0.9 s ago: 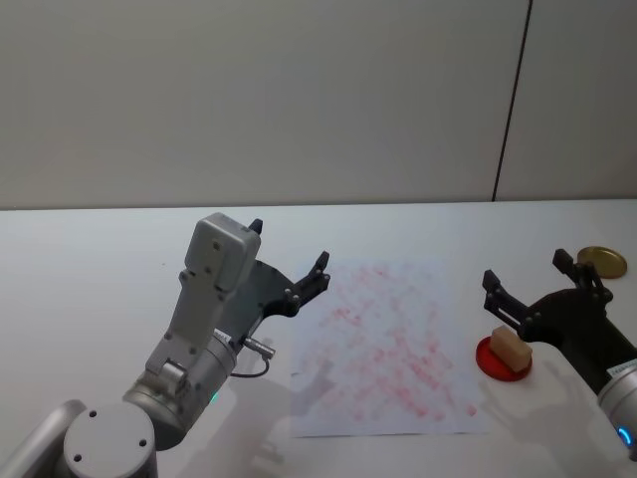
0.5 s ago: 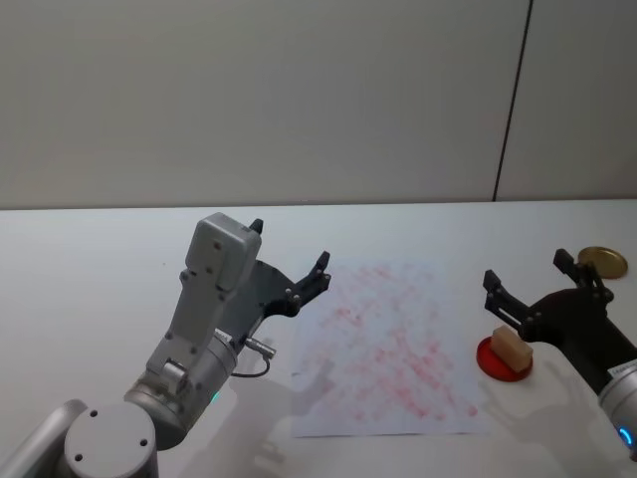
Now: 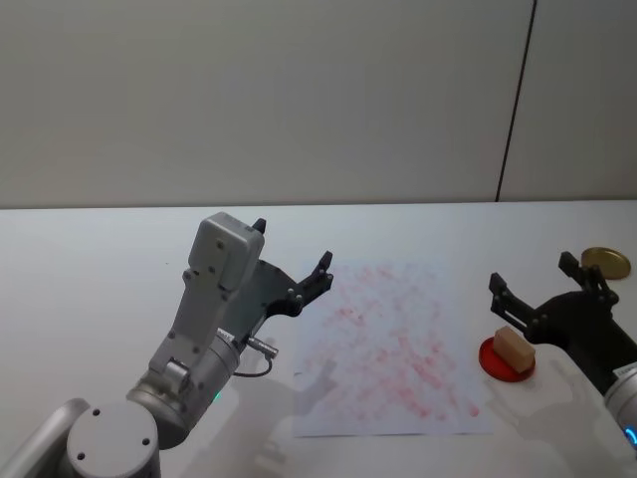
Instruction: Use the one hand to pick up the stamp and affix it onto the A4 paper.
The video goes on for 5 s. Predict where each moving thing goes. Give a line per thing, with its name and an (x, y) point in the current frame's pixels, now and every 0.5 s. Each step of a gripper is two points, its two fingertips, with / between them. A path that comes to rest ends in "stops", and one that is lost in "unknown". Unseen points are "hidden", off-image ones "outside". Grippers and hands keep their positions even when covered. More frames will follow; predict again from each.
wooden stamp: (512, 349) (512, 349) (512, 349) (512, 348) (513, 347) (502, 343) (468, 323) (444, 330) (427, 347) (422, 363) (422, 370)
robot's right gripper: (485, 292)/(548, 272) (489, 326)/(546, 303) (485, 351)/(537, 325) (484, 359)/(521, 340) (496, 359)/(510, 352) (495, 355)/(506, 348) (461, 335)/(472, 328) (428, 340)/(439, 333) (416, 360)/(426, 353) (411, 376)/(421, 369) (412, 383)/(422, 376)

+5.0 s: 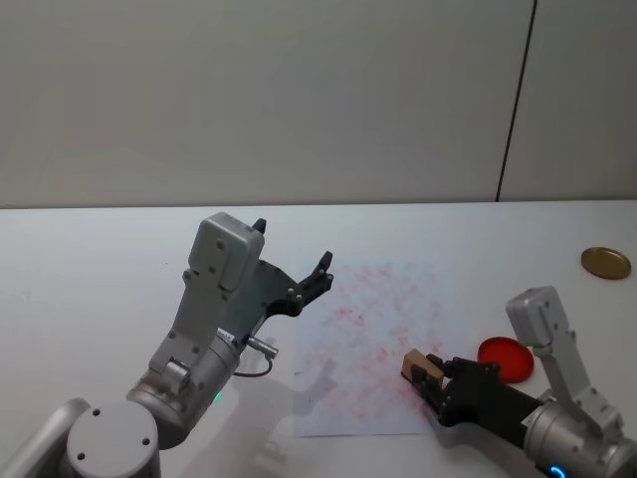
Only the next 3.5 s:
wooden stamp: (422, 370) (424, 369) (434, 339) (468, 308) (497, 323) (510, 335) (516, 344) (515, 345)
robot's right gripper: (412, 383)/(422, 376) (414, 383)/(424, 376) (423, 349)/(433, 343) (458, 320)/(470, 313) (486, 334)/(498, 328) (497, 345)/(508, 339) (495, 351)/(512, 342) (482, 349)/(523, 326)

